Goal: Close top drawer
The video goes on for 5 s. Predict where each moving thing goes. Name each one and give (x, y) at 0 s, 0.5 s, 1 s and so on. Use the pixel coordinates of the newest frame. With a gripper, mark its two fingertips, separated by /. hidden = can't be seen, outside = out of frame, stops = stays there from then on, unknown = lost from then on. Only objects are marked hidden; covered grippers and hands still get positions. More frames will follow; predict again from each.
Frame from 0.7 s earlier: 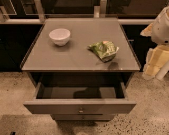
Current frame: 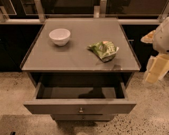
gray drawer with metal knob: (80, 94) (80, 94) (80, 94) (80, 94) (80, 94) (80, 94) (81, 94) (81, 93) (80, 91) (80, 89) (81, 88)
robot gripper with yellow fingers: (141, 40)/(148, 83) (138, 63)/(140, 107) (130, 83)/(128, 114) (123, 98)/(120, 110) (121, 105)/(119, 109) (117, 109)/(117, 111) (114, 110)/(114, 111) (112, 107)/(111, 109) (111, 103)/(110, 104) (110, 99)/(110, 101) (110, 96)/(110, 98)

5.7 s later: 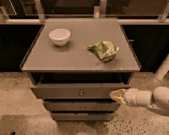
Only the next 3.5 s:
robot gripper with yellow fingers: (110, 93)/(110, 95) (109, 91)/(109, 93) (110, 90)/(110, 92) (113, 90)/(113, 91) (119, 90)/(118, 91) (118, 90)/(118, 91) (122, 88)/(118, 98) (126, 86)/(119, 104)

